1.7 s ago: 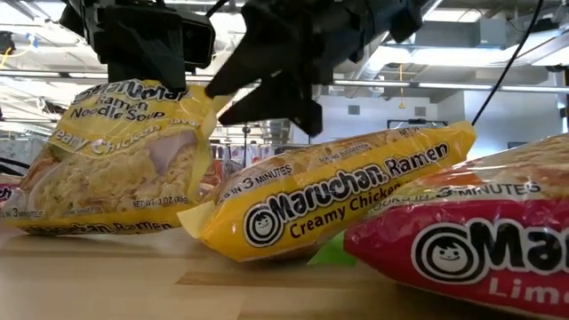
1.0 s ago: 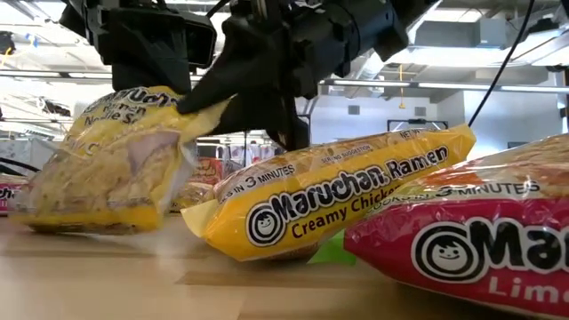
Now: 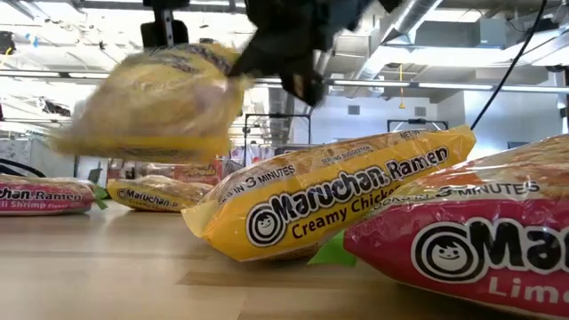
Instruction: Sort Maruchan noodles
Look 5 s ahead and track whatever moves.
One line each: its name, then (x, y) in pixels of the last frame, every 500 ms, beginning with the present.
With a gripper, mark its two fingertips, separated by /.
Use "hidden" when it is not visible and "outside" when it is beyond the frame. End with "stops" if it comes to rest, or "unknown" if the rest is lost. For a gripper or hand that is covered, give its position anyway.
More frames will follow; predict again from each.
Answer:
yellow creamy chicken ramen packet: (156, 105) (213, 84) (256, 82) (282, 108) (307, 134) hidden hidden hidden hidden hidden hidden
robot's left gripper: outside outside outside outside (229, 4)/(229, 4) (229, 30)/(229, 30) (226, 38)/(227, 38) (224, 44)/(228, 34) (221, 36)/(224, 25) (204, 8)/outside outside
robot's right gripper: (231, 73)/(231, 74) (258, 49)/(258, 49) (285, 59)/(285, 59) (309, 88)/(309, 88) (319, 116)/(319, 116) (308, 146)/(308, 146) (313, 160)/(313, 160) (319, 161)/(322, 161) (324, 119)/(328, 120) (344, 75)/(348, 82) (373, 61)/(376, 80)

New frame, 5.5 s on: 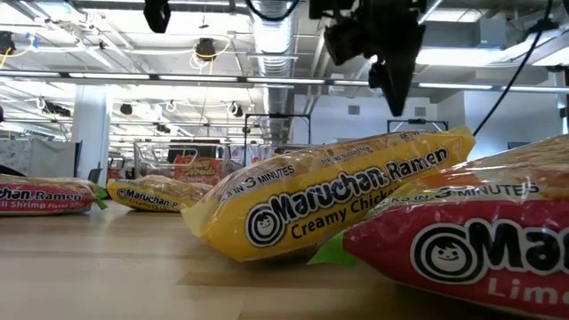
orange ramen packet: hidden hidden hidden hidden hidden (329, 120) (326, 102) (322, 77) (323, 80) (325, 82) (320, 80)
robot's left gripper: outside outside outside outside (201, 8)/outside (201, 24)/(204, 3) (212, 38)/(217, 12) (238, 43)/(242, 16) (252, 47)/(260, 20) (275, 62)/(281, 32) (281, 64)/(287, 33)
robot's right gripper: (408, 101)/(403, 118) (460, 111)/(449, 124) (398, 126)/(391, 140) (393, 177)/(387, 188) (402, 184)/(400, 188) (387, 145)/(386, 146) (334, 82)/(334, 83) (338, 72)/(338, 72) (334, 78)/(334, 78) (336, 77)/(336, 77) (339, 75)/(339, 76)

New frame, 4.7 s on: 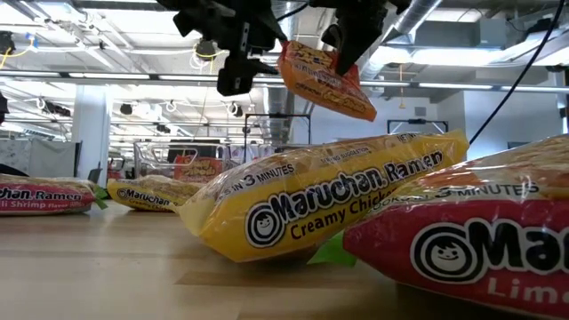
orange ramen packet: (326, 81) (317, 79) (305, 77) (302, 81) (290, 84) (243, 84) (215, 92) (205, 128) (205, 148) (205, 168) (203, 172)
robot's left gripper: (278, 68)/(285, 38) (283, 67)/(290, 36) (284, 68)/(291, 40) (288, 59)/(289, 56) (276, 66)/(277, 64) (232, 55)/(232, 55) (203, 72)/(204, 72) (194, 113)/(194, 112) (191, 133)/(192, 133) (193, 153)/(193, 153) (190, 161)/(190, 162)
robot's right gripper: (339, 76)/(339, 76) (333, 74)/(333, 74) (326, 71)/(326, 72) (327, 72)/(326, 72) (336, 67)/(332, 73) (336, 33)/(335, 41) (332, 24)/(332, 32) (333, 33)/(336, 41) (331, 34)/(336, 43) (324, 30)/(329, 39) (324, 29)/(329, 39)

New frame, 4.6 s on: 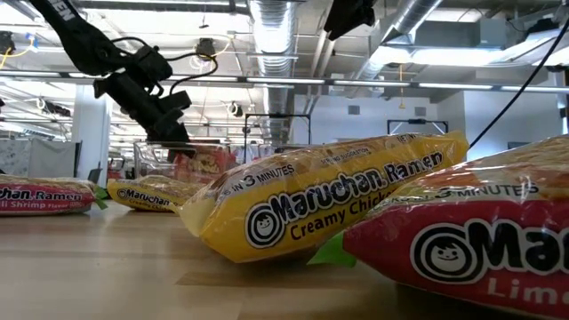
yellow creamy chicken ramen packet: (323, 196) (323, 196) (323, 196) (323, 196) (323, 196) (323, 196) (323, 196) (323, 196) (322, 196) (310, 200) (307, 202)
robot's left gripper: (194, 156)/(194, 156) (189, 162)/(190, 162) (192, 155)/(197, 154) (196, 126)/(202, 124) (224, 67)/(227, 58) (225, 3)/outside outside outside outside outside outside
robot's right gripper: (324, 30)/(329, 39) (324, 29)/(329, 39) (324, 29)/(329, 39) (325, 31)/(331, 40) (351, 45)/(357, 56) (362, 44)/(363, 72) (392, 63)/(387, 102) (368, 59)/(357, 102) (334, 93)/(335, 132) (302, 144)/(301, 174) (299, 148)/(292, 177)

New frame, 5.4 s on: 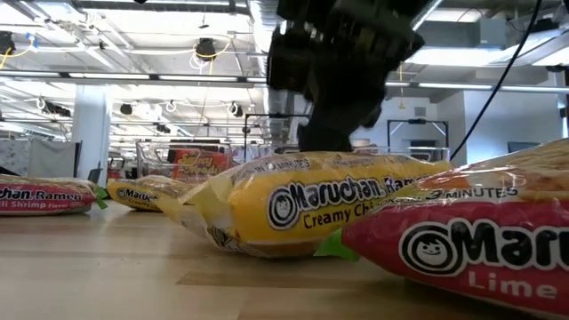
yellow creamy chicken ramen packet: (306, 203) (315, 205) (274, 182) (237, 90) (262, 100) (286, 110) (305, 122) (304, 139) (302, 157) (302, 171) (303, 173)
robot's right gripper: (310, 169)/(301, 195) (322, 206)/(318, 223) (284, 174)/(284, 174) (252, 82)/(252, 82) (265, 70)/(265, 70) (294, 89)/(294, 89) (314, 114)/(314, 114) (305, 135)/(305, 134) (304, 143)/(304, 143) (306, 147)/(306, 147) (307, 150)/(309, 147)

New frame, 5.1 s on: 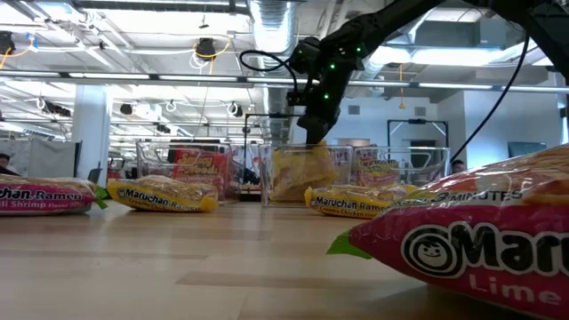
robot's right gripper: (307, 150)/(309, 148) (302, 145)/(308, 141) (302, 136)/(308, 133) (304, 74)/(310, 74) (356, 55)/(362, 56) (414, 62)/(421, 64) (478, 39)/(482, 49) (536, 30)/(536, 50) outside outside outside

